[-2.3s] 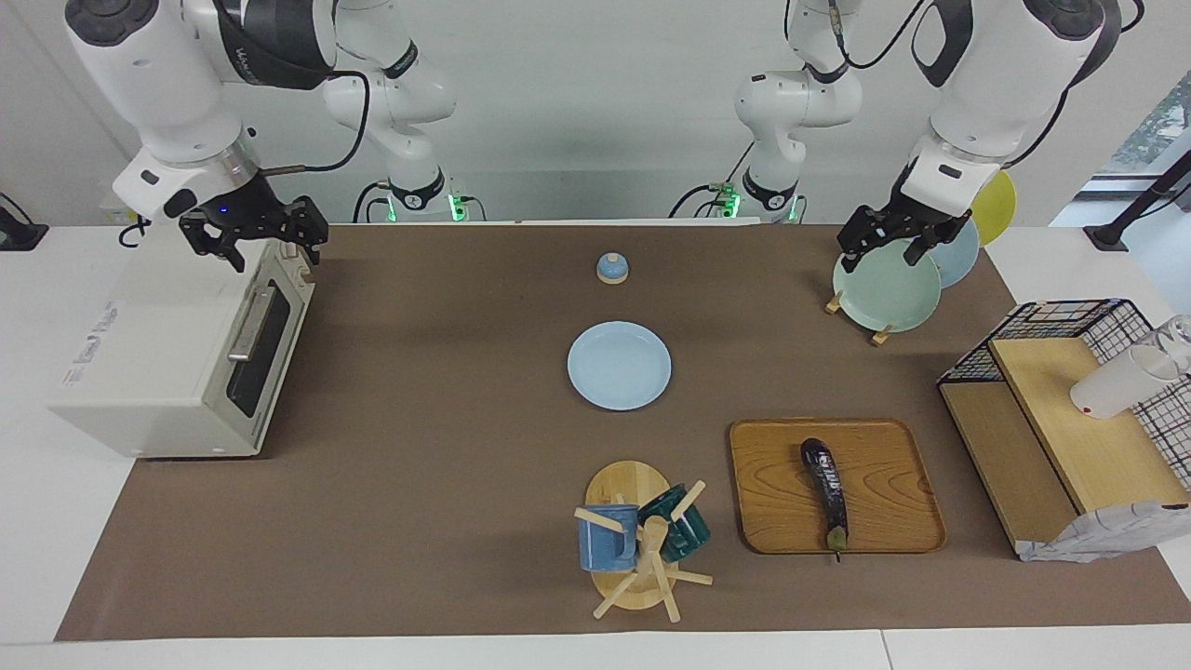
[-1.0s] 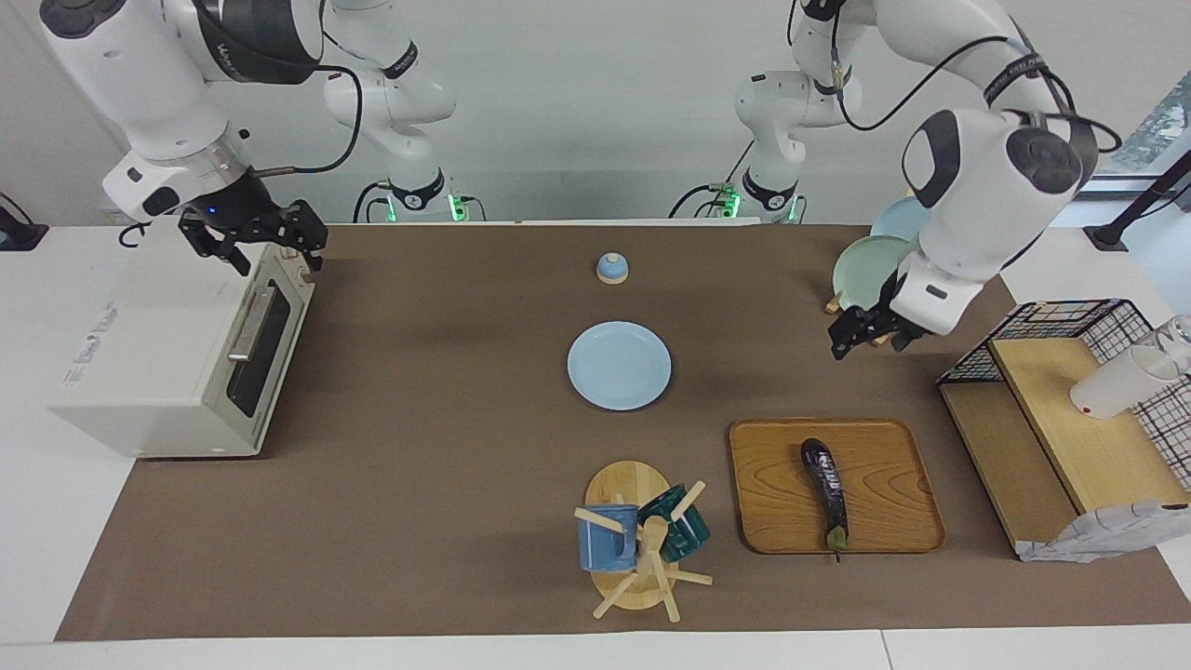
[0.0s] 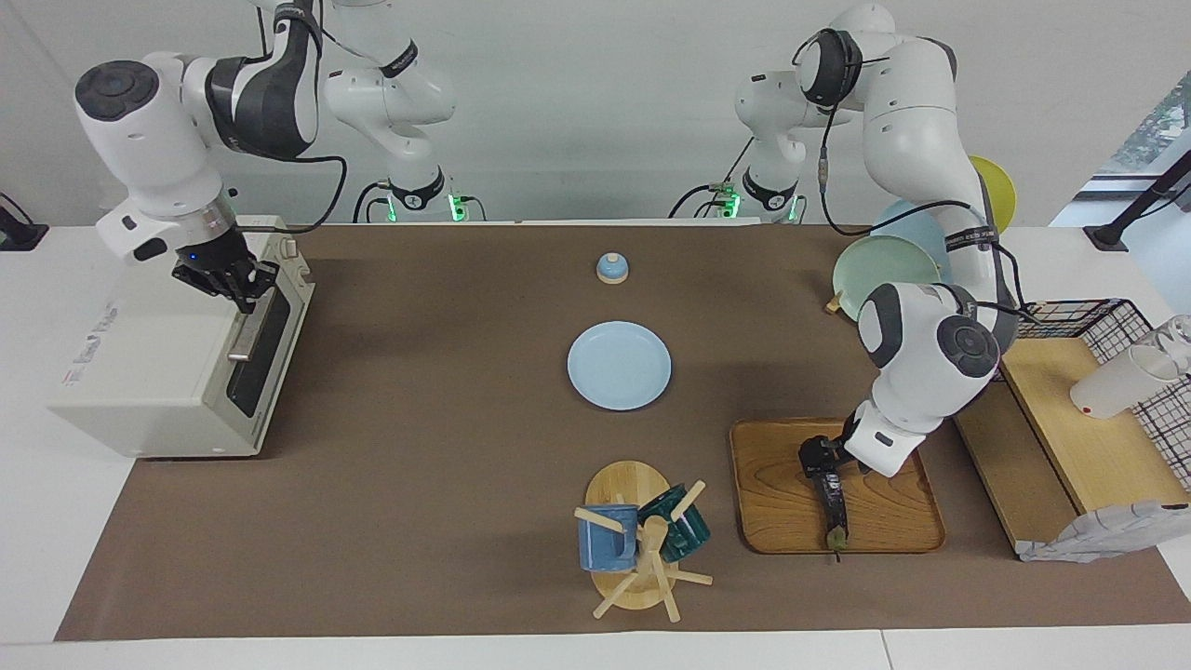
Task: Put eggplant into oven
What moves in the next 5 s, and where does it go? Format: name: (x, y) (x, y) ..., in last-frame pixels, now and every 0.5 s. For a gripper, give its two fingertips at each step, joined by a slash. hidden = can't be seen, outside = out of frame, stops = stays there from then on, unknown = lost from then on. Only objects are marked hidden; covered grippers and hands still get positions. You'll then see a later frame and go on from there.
dark purple eggplant: (826, 493) (826, 493) (823, 493) (788, 435) (709, 392) (648, 376) (624, 368) stops
oven door with glass window: (266, 348) (266, 348) (266, 348) (269, 348) (281, 354) (302, 365) (318, 374) stops
robot's left gripper: (812, 473)/(862, 469) (799, 473)/(845, 470) (809, 474)/(831, 473) (791, 417)/(815, 415) (689, 355)/(712, 354) (633, 358)/(655, 357) (613, 353)/(634, 352) (614, 353)/(636, 352) (623, 349)/(671, 347) (758, 344)/(812, 341) (830, 310)/(886, 305)
robot's right gripper: (247, 309)/(248, 309) (252, 316)/(252, 316) (258, 316)/(258, 316) (262, 317)/(263, 317) (313, 334)/(313, 334) (352, 358)/(353, 358) (375, 380)/(375, 380) (378, 389)/(379, 389) (404, 395)/(405, 395) (473, 369)/(485, 368) (610, 340)/(624, 340)

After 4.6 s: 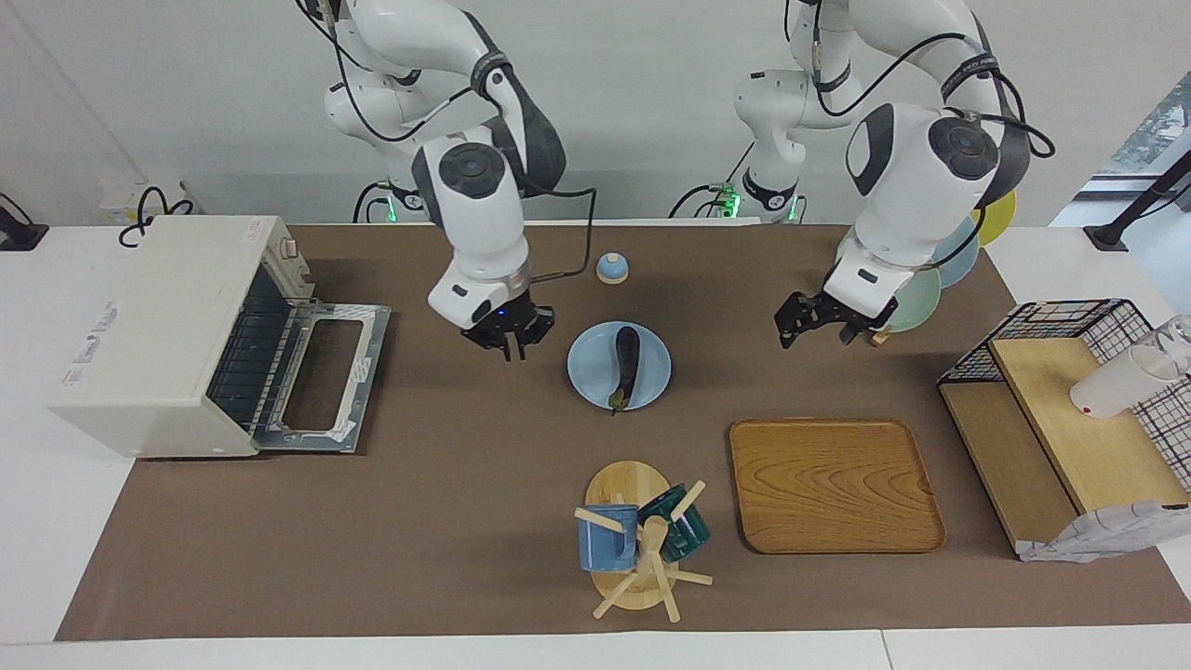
dark purple eggplant: (625, 367) (625, 367) (625, 367) (625, 367) (625, 367) (619, 366) (606, 362) (585, 361) (499, 365) (382, 358) (314, 347)
light blue plate: (618, 365) (618, 365) (618, 365) (618, 365) (618, 365) (616, 364) (607, 361) (585, 361) (500, 365) (384, 355) (319, 341)
robot's left gripper: (787, 344)/(841, 340) (833, 294)/(890, 290) (834, 278)/(891, 273) (843, 265)/(902, 261) (859, 271)/(919, 269) (859, 261)/(919, 258) stops
robot's right gripper: (507, 359)/(519, 358) (632, 344)/(647, 344) (672, 351)/(686, 350) (654, 357)/(666, 356) (658, 352)/(671, 350) (654, 355)/(664, 353) (656, 349)/(657, 349) (631, 346)/(632, 346) (565, 359)/(566, 359) (446, 346)/(447, 346) (361, 336)/(363, 336)

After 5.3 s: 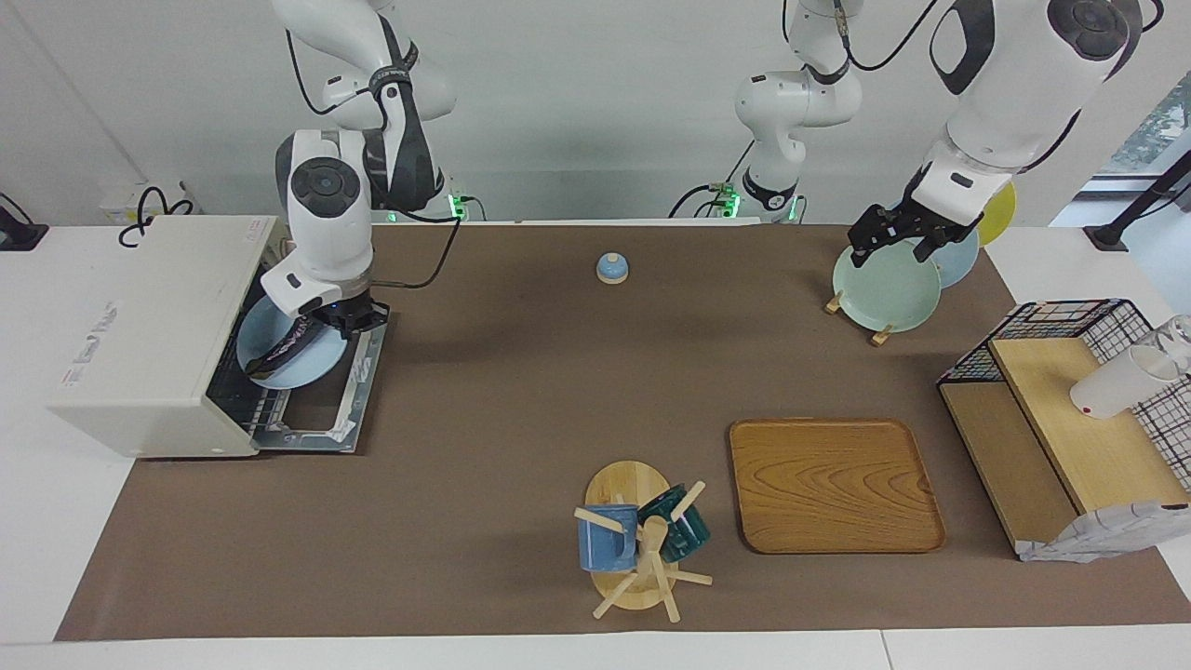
dark purple eggplant: (285, 346) (247, 356) (243, 359) (240, 357) (238, 355) (242, 352) stops
light blue plate: (292, 341) (257, 350) (254, 354) (247, 357) (247, 355) (249, 353) (251, 351) (251, 350) (251, 350) (250, 350) (242, 347)
robot's right gripper: (345, 337)/(346, 337) (307, 342)/(309, 343) (303, 349)/(305, 349) (299, 351)/(300, 351) (295, 349)/(304, 349) (292, 348)/(302, 348) (361, 372)/(362, 372) (391, 398)/(391, 398) (388, 399)/(389, 399) (375, 396)/(375, 396) (356, 387)/(357, 387)

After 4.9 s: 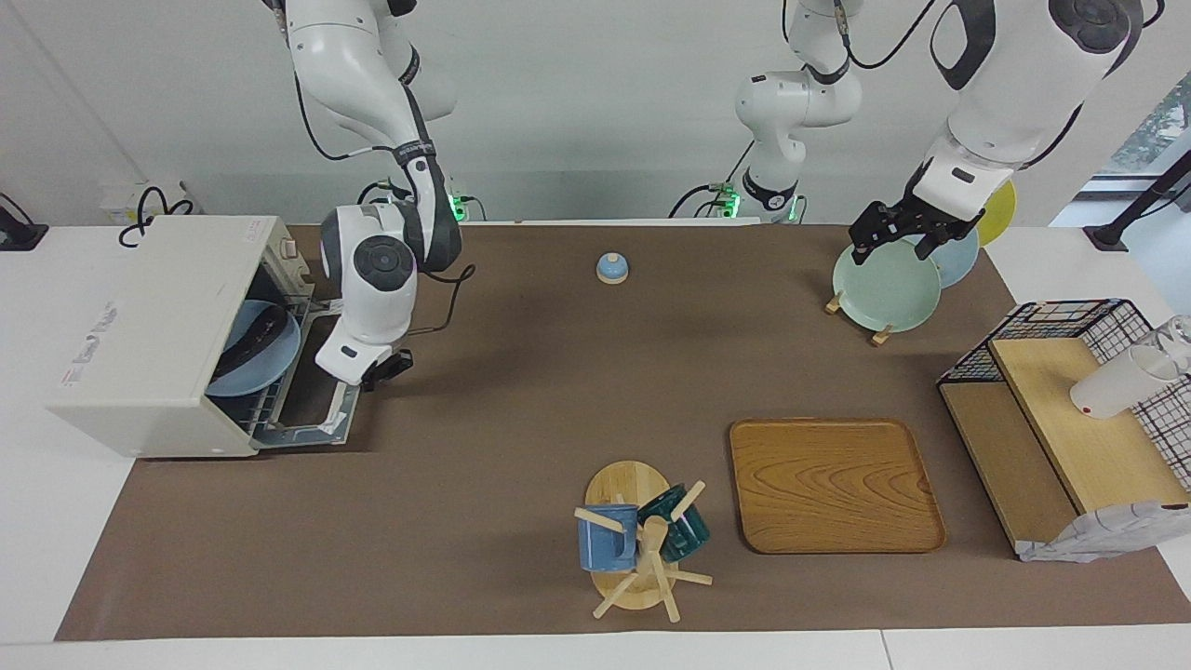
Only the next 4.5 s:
light blue plate: (246, 348) (230, 347) (222, 348) stops
oven door with glass window: (316, 372) (289, 358) (272, 349) stops
robot's right gripper: (365, 389)/(366, 389) (313, 368)/(313, 368) (272, 355)/(273, 355) (261, 330)/(262, 330) (266, 308)/(299, 304) (247, 295)/(314, 286) (244, 278)/(313, 268) stops

